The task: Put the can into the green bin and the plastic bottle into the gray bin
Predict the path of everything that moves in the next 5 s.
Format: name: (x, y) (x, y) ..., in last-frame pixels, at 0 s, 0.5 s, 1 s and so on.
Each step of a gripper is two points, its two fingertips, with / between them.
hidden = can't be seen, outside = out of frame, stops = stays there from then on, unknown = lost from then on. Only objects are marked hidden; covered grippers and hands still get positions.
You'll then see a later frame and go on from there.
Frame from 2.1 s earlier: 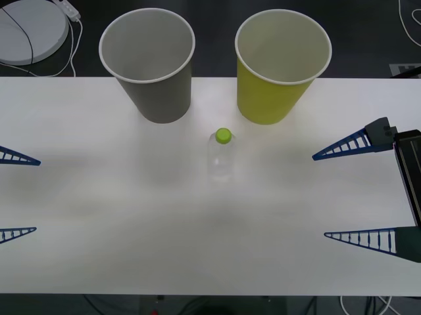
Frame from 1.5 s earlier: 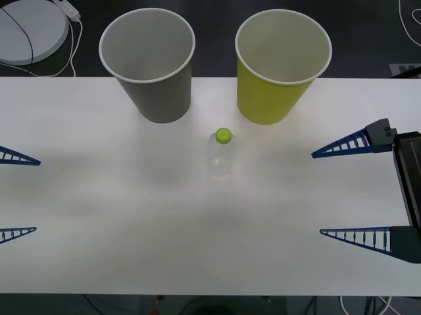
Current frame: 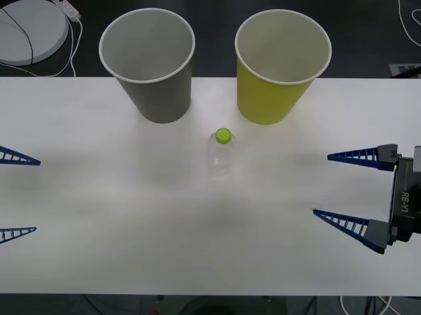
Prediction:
robot's right gripper: (318, 211)/(330, 160) (295, 199)/(312, 154) (283, 186)/(304, 147) (260, 181)/(283, 146) (233, 180)/(257, 145) (226, 179)/(249, 144) (213, 171)/(235, 137) (200, 168)/(224, 134) (195, 164)/(218, 130) (195, 164)/(219, 131) (204, 152)/(210, 143)

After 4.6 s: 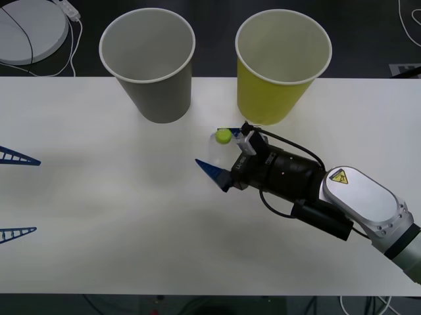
clear plastic bottle with green cap: (222, 155) (217, 152) (219, 150) (223, 147) (232, 142) (245, 135) (252, 118) (259, 101) (263, 84) (244, 64) (225, 44)
robot's right gripper: (197, 162)/(217, 133) (206, 150)/(209, 145) (207, 149)/(209, 145) (210, 143)/(212, 139) (218, 138)/(221, 134) (231, 128)/(234, 125) (240, 118)/(242, 115) (250, 95)/(252, 92) (245, 78)/(248, 75) (229, 54)/(232, 51) (205, 30)/(208, 28)

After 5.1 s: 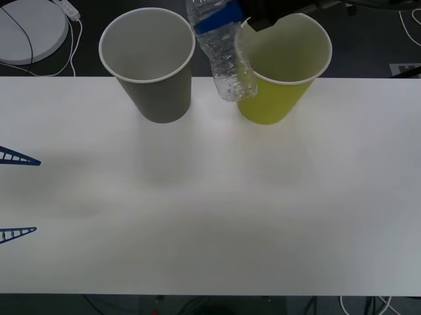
clear plastic bottle with green cap: (219, 37) (210, 17) (195, 7) (175, 3) (164, 4) (155, 4) (154, 3) (152, 2) (149, 20) (146, 51) (148, 74)
robot's right gripper: (200, 26)/(203, 23) (188, 1)/outside outside outside outside outside outside outside outside outside (114, 6)/outside

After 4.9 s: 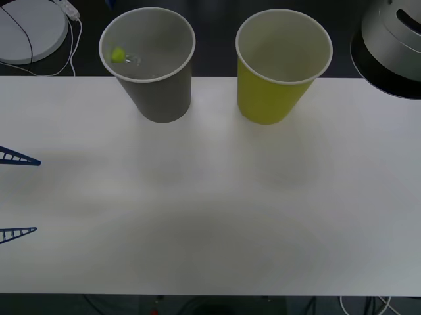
clear plastic bottle with green cap: (147, 73) (150, 80) (150, 80) (148, 79) (149, 80) stops
robot's right gripper: (112, 5)/outside (124, 12)/outside (141, 18)/outside (168, 31)/(192, 5) (209, 57)/(220, 23) (250, 90)/(250, 49) (284, 125)/(276, 78) (315, 157)/(303, 105) (344, 184)/(328, 126) (363, 209)/(343, 148) (364, 224)/(344, 159)

